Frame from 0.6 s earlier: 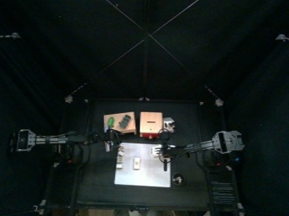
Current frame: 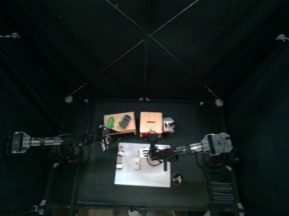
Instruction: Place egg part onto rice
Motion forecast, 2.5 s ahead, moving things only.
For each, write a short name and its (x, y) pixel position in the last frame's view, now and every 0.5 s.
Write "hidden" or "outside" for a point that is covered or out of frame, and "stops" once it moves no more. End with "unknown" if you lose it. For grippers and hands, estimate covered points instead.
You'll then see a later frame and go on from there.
robot's right gripper: (149, 152) (137, 160) (137, 164) stops

